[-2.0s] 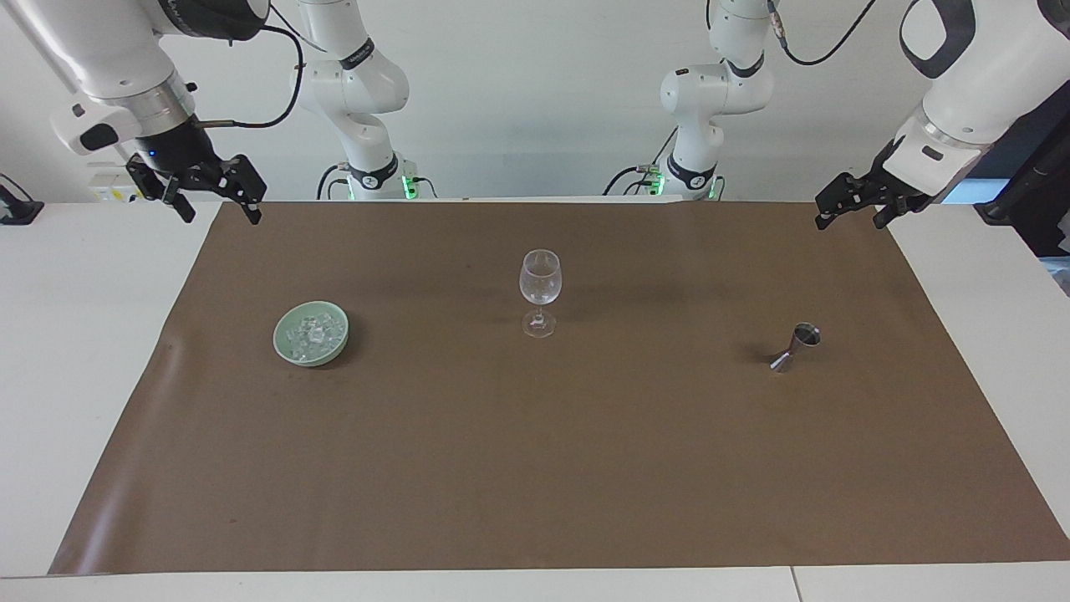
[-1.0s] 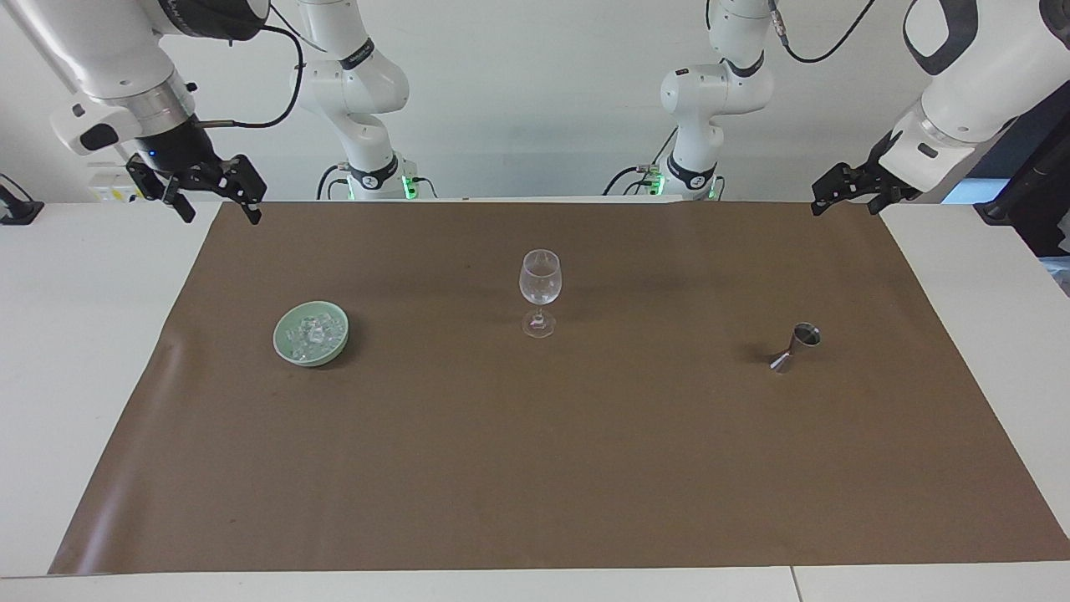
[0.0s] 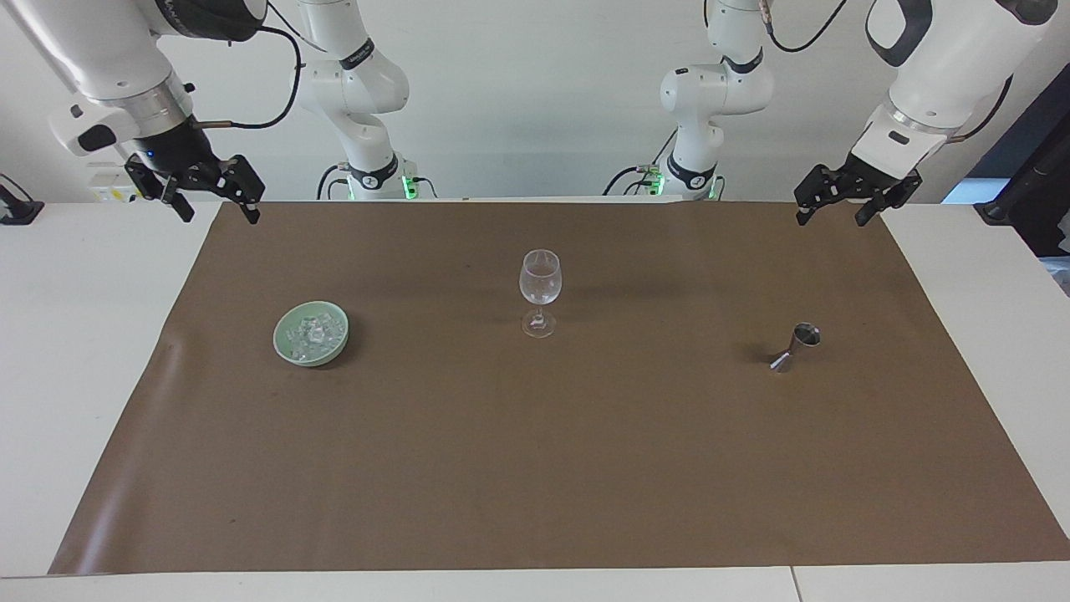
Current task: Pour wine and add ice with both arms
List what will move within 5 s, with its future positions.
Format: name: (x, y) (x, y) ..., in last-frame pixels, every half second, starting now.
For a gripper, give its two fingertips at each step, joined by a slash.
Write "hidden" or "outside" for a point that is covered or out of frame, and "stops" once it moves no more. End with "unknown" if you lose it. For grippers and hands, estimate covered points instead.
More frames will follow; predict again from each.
robot's left gripper: (805, 220)/(859, 220) (805, 217)/(859, 217) (831, 263)/(859, 243) (866, 325)/(861, 285) (898, 362)/(873, 316) (878, 379)/(852, 334) (858, 375)/(835, 333) (827, 379)/(801, 340) (807, 372)/(782, 334) (805, 369)/(781, 336) (799, 365)/(778, 336)

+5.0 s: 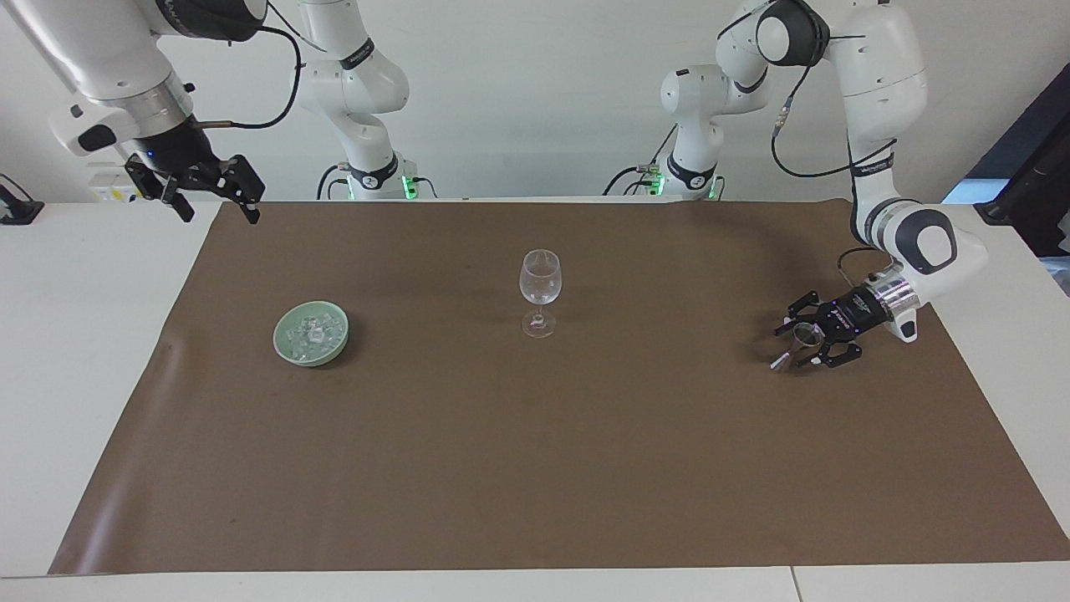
steel jigger: (796, 348) (791, 343) (804, 317) (796, 288) (770, 259) (710, 240) (643, 244) (605, 254) (587, 258) stops
robot's left gripper: (800, 365)/(778, 336) (789, 356)/(782, 347) (799, 327)/(793, 318) (808, 294)/(803, 286) (760, 271)/(757, 261) (707, 250)/(706, 240) (636, 261)/(635, 250) (606, 271)/(605, 261) (589, 273)/(588, 263) stops

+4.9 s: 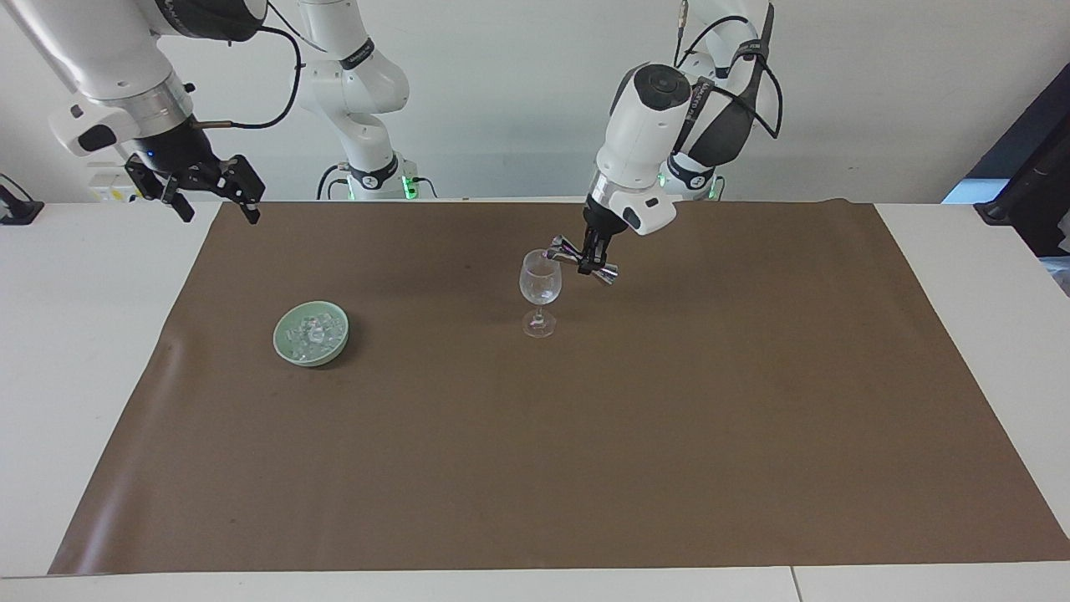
steel jigger: (582, 261) (585, 263) (584, 263) (582, 261) (578, 257) (582, 252) (607, 262) (679, 293) (754, 337) (792, 355) (808, 364)
robot's left gripper: (585, 273)/(586, 264) (588, 275)/(589, 266) (588, 274)/(589, 266) (585, 271)/(587, 264) (583, 268)/(586, 262) (582, 264)/(585, 257) (604, 272)/(604, 264) (686, 305)/(683, 296) (756, 354)/(749, 344) (801, 373)/(792, 364) (806, 377)/(798, 368)
robot's right gripper: (191, 217)/(253, 220) (191, 217)/(253, 220) (190, 217)/(251, 220) (201, 229)/(263, 228) (220, 269)/(280, 260) (261, 327)/(313, 311) (290, 339)/(331, 322) (299, 339)/(331, 325) stops

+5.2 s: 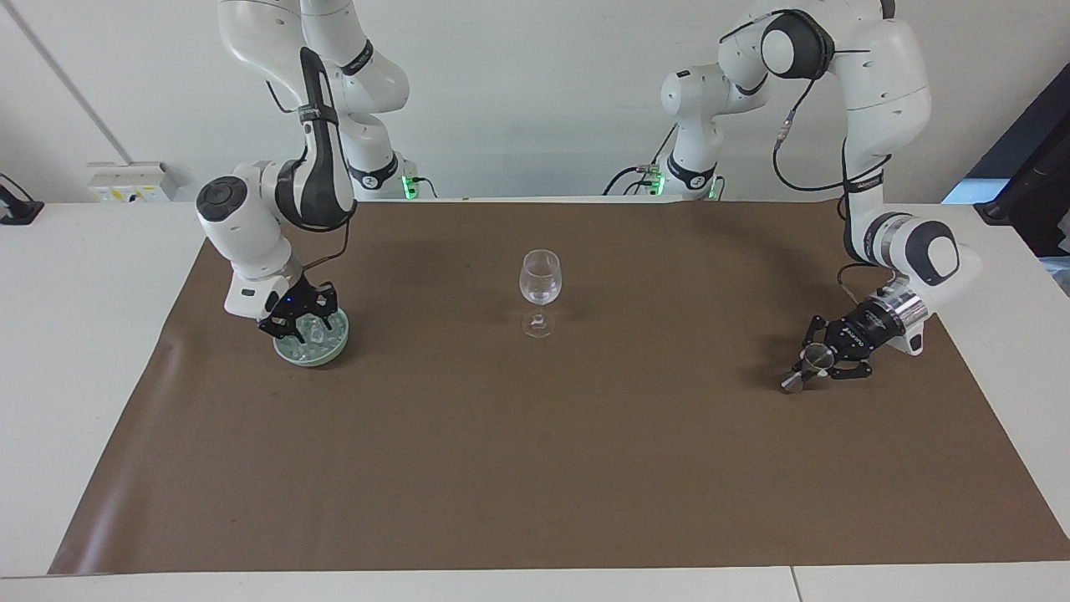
clear ice cube: (316, 333) (316, 333) (316, 333) (316, 333) (326, 319) (367, 258) (509, 225) (549, 250) (543, 257) (539, 256) (541, 285)
robot's left gripper: (806, 380)/(798, 371) (803, 380)/(793, 369) (825, 383)/(791, 347) (856, 365)/(830, 334) (872, 340)/(871, 321) (898, 307)/(920, 294) (870, 286)/(913, 278) (844, 250)/(899, 246) (823, 207)/(879, 206) (820, 209)/(877, 209) (822, 219)/(878, 218)
robot's right gripper: (303, 340)/(328, 328) (302, 340)/(324, 329) (304, 339)/(324, 329) (309, 338)/(324, 330) (307, 327)/(322, 319) (354, 261)/(371, 254) (502, 226)/(520, 222) (542, 255)/(559, 251) (535, 258)/(552, 256) (531, 257)/(548, 255) (525, 256)/(554, 252)

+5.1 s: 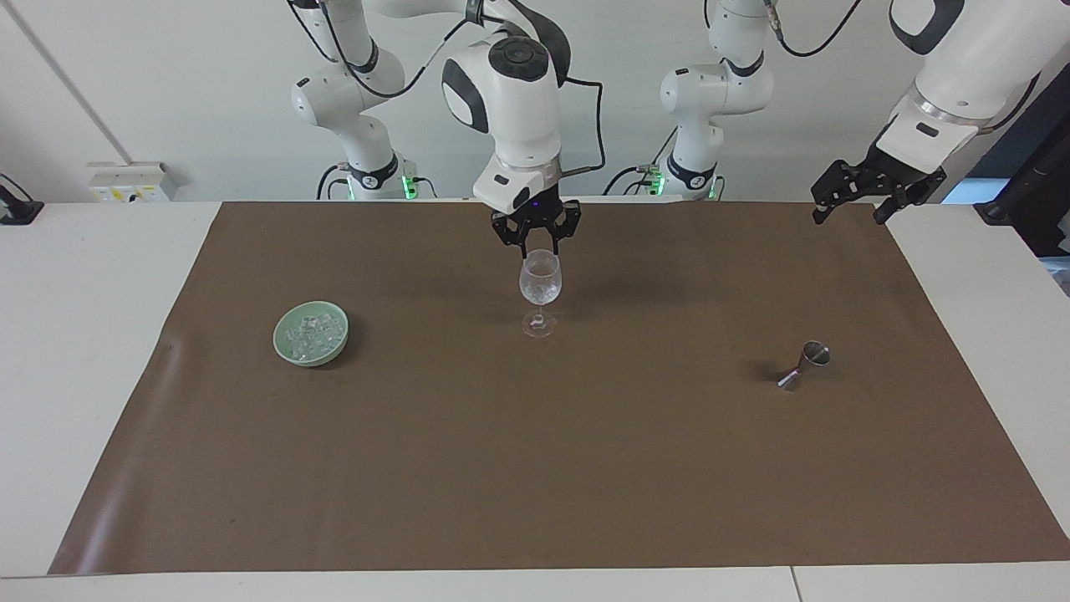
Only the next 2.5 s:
robot's right gripper: (526, 255)/(554, 251) (458, 254)/(509, 251) (274, 247)/(333, 249) (210, 211)/(272, 212) (178, 194)/(239, 193) (178, 197)/(239, 196)

